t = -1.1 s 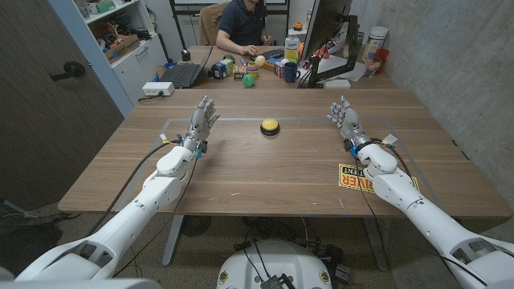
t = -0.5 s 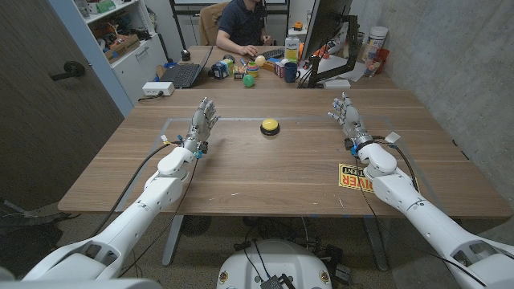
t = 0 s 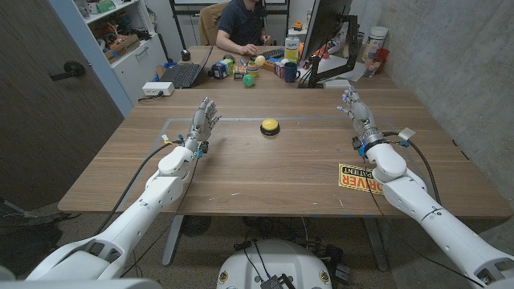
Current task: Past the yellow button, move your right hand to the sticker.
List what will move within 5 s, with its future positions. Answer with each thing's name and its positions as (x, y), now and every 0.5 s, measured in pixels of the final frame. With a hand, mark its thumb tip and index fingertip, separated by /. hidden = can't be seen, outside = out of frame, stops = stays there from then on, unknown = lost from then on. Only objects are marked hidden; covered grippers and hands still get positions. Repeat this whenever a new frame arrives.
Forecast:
right robot hand: (346, 92)/(351, 86) (356, 91)/(362, 85) (366, 91)/(374, 84) (367, 101)/(383, 89) (363, 119)/(385, 102) (362, 137)/(382, 117) (364, 149)/(380, 128) (366, 157)/(379, 139) (368, 165)/(378, 149) stops
human hand on the left: (256, 51)/(256, 55) (258, 50)/(258, 54) (259, 49)/(260, 53) (263, 25)/(266, 27) (264, 7)/(269, 8) (261, 4)/(266, 4) (260, 2)/(264, 2) (260, 2)/(264, 2) (260, 2)/(264, 2) (260, 2)/(264, 2) (259, 12)/(262, 12)

